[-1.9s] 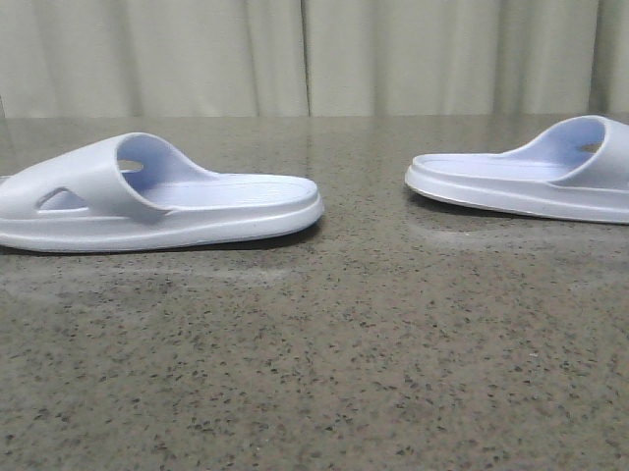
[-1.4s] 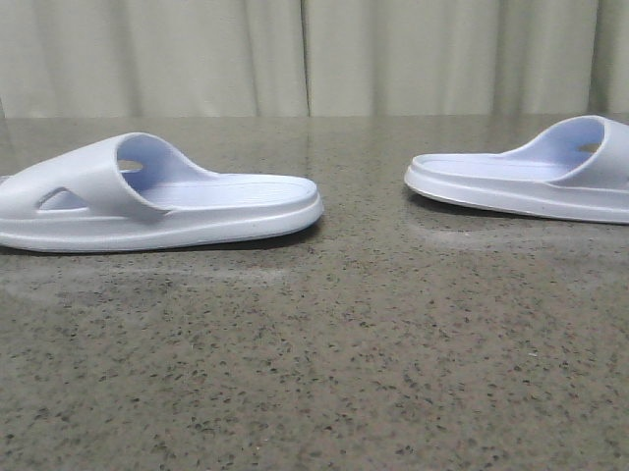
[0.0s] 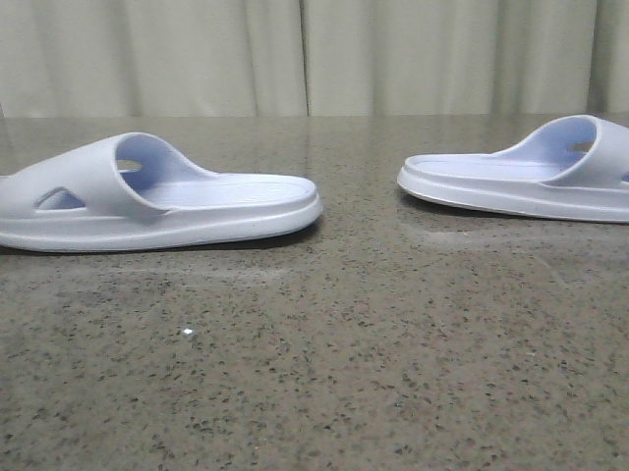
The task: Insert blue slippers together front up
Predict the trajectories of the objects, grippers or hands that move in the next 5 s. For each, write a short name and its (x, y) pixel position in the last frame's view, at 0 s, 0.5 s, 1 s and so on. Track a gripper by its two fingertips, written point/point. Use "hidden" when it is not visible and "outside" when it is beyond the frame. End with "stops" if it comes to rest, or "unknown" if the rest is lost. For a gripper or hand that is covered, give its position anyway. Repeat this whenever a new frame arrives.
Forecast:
pale blue slipper: (147, 200) (147, 200) (147, 200) (148, 199) (152, 193) (130, 166) (147, 126) (175, 83) (200, 55) (189, 75) (167, 91)
pale blue slipper: (544, 177) (542, 176) (541, 176) (539, 175) (533, 169) (514, 68) (481, 34) (445, 22) (391, 23) (321, 56) (266, 76)
left gripper: outside outside outside (21, 174)/(0, 210) (26, 161)/(0, 192) outside outside outside (68, 15)/(26, 43) (81, 3)/(41, 24) (73, 9)/(34, 31)
right gripper: outside outside outside outside outside outside outside outside (530, 20)/(556, 38) (464, 52)/(486, 69) (397, 67)/(417, 82)

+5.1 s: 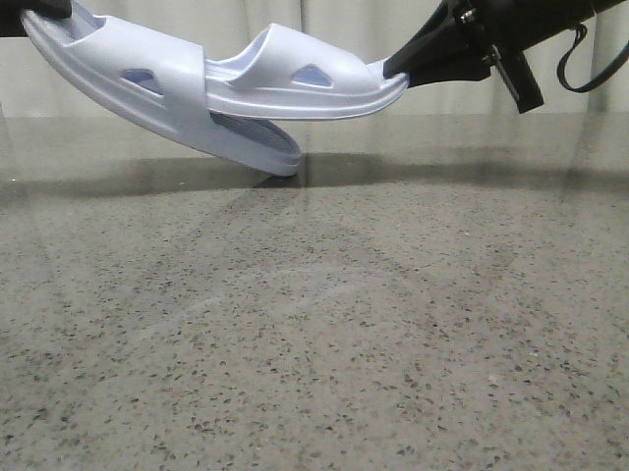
pale blue slipper: (162, 94) (185, 104) (208, 115) (228, 134) (231, 166) (231, 172) stops
pale blue slipper: (255, 80) (291, 96) (326, 112) (350, 126) (337, 125) stops
left gripper: (71, 11)/(31, 33) (89, 23)/(48, 46) (107, 36)/(65, 59) (120, 68)/(79, 90) (119, 111)/(80, 146) outside outside outside outside outside outside
right gripper: (384, 69)/(404, 83) (410, 55)/(429, 80) (436, 41)/(454, 76) (457, 30)/(474, 73) (471, 27)/(488, 69) outside outside outside outside outside outside

